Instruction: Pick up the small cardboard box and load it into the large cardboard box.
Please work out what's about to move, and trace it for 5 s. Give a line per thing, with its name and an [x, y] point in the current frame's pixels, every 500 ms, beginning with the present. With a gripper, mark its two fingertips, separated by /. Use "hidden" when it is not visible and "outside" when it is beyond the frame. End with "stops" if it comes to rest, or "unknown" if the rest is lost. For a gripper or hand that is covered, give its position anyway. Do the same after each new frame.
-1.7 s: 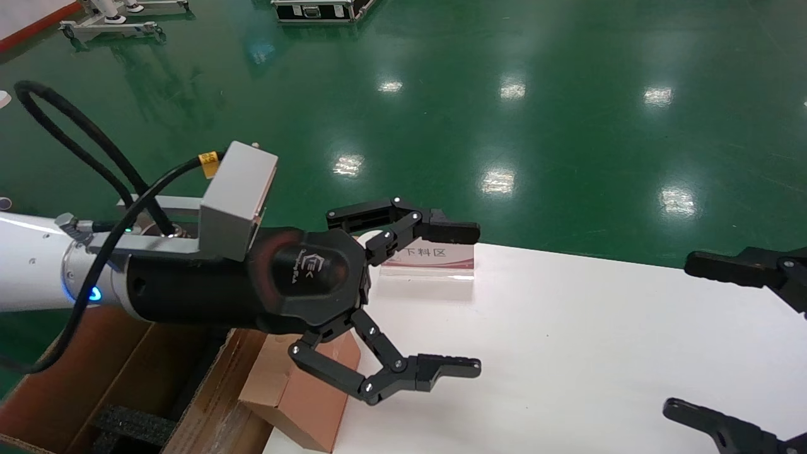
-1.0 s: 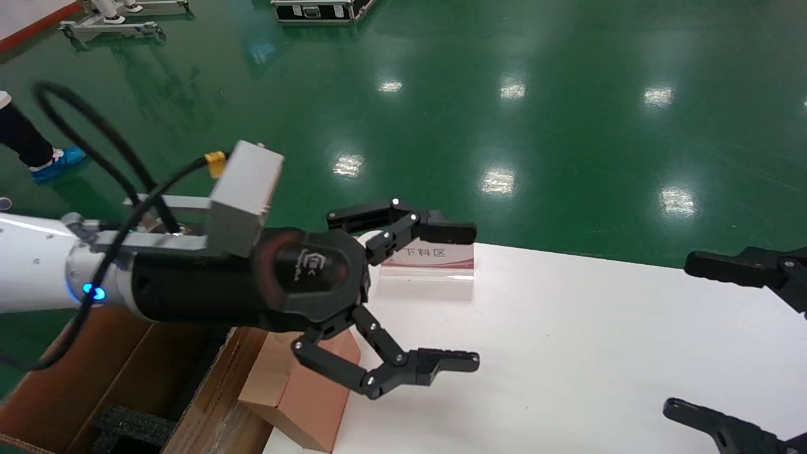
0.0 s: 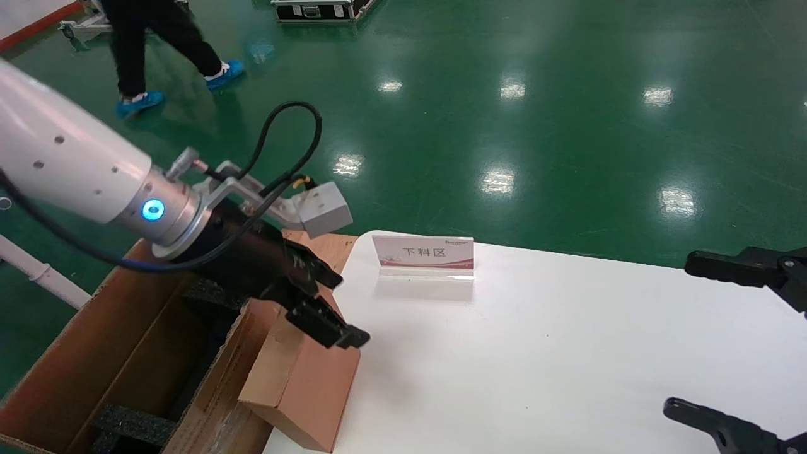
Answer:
small cardboard box: [304, 364] [304, 364] [304, 364] [304, 364] [303, 364] [303, 364] [301, 366] [304, 355] [295, 262] [188, 138] [106, 272]
robot's left gripper: [370, 349]/[356, 296] [337, 345]/[315, 298] [317, 363]/[292, 317] [310, 382]/[284, 336] [301, 395]/[277, 349] [301, 394]/[277, 349] [301, 391]/[281, 354] [300, 376]/[290, 358] [294, 240]/[289, 232] [175, 163]/[169, 156] [105, 269]/[98, 264]
robot's right gripper: [771, 429]/[783, 290] [771, 429]/[783, 290] [771, 429]/[783, 290] [771, 429]/[783, 290] [772, 429]/[783, 289] [770, 426]/[781, 290] [757, 408]/[768, 298] [741, 372]/[748, 318] [738, 350]/[740, 336] stops

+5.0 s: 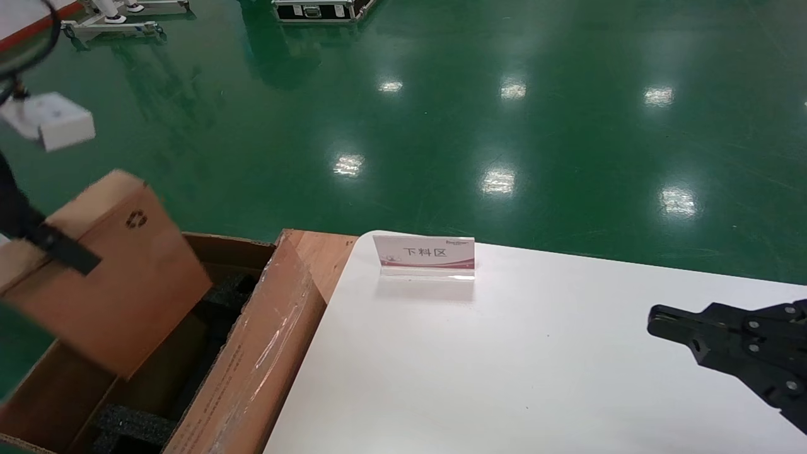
small cardboard box: [106, 272] [101, 303] [96, 334] [101, 335] [104, 332] [114, 332] [116, 322] [120, 316] [118, 330] [119, 335] [128, 342]
large open cardboard box: [169, 359] [169, 359] [169, 359] [169, 359] [167, 360] [162, 361] [160, 360] [155, 359] [151, 359] [163, 359] [168, 359]
robot's left gripper: [105, 269]/[98, 264] [83, 321]/[77, 316] [91, 335]/[84, 331] [100, 329]/[93, 325] [103, 330]/[97, 326] [112, 322]/[106, 319] [115, 304]/[108, 301] [117, 305]/[111, 302] [114, 321]/[108, 318] [112, 324]/[104, 320] [117, 327]/[96, 316]
robot's right gripper: [738, 346]/[739, 339] [738, 353]/[741, 334] [743, 378]/[751, 314] [761, 413]/[772, 295] [771, 427]/[782, 290] stops

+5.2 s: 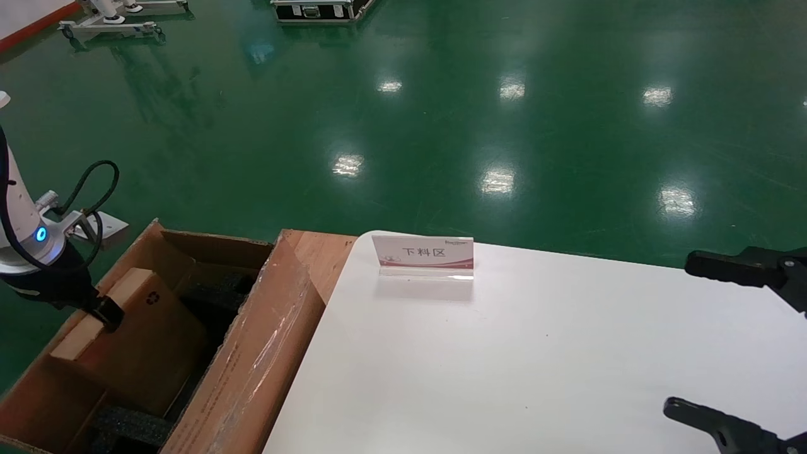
small cardboard box: [132, 346] [184, 391] stops
robot's left gripper: [122, 328]/[93, 312] [177, 284]/[142, 258] [262, 226]/[232, 190] [329, 247]/[306, 206] [408, 301]/[392, 251] [474, 349]/[466, 281] [498, 379]/[500, 276] [480, 385]/[486, 262] stops

